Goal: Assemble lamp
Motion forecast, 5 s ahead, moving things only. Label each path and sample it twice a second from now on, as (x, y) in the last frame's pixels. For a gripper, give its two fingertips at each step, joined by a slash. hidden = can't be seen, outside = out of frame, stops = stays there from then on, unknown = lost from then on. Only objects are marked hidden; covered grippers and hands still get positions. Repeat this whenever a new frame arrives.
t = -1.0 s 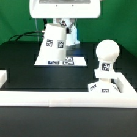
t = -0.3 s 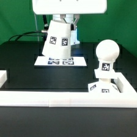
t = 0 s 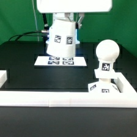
white lamp shade: (62, 39) (78, 27) (89, 15) (102, 17) (104, 21) (110, 29) (111, 39) (110, 48) (108, 54) (102, 56) (98, 59)
white lamp base: (105, 85) (105, 85) (105, 85) (105, 85) (105, 85) (105, 85) (105, 85) (105, 85) (105, 85) (100, 85) (97, 84)
gripper: (77, 27)/(78, 27) (93, 15)/(95, 15) (103, 3)/(105, 3) (118, 6)/(120, 6) (119, 9)/(121, 9) (125, 16)/(127, 16) (126, 29)/(128, 29) (124, 37)/(126, 37) (122, 41)/(124, 41) (115, 41)/(132, 41) (110, 33)/outside

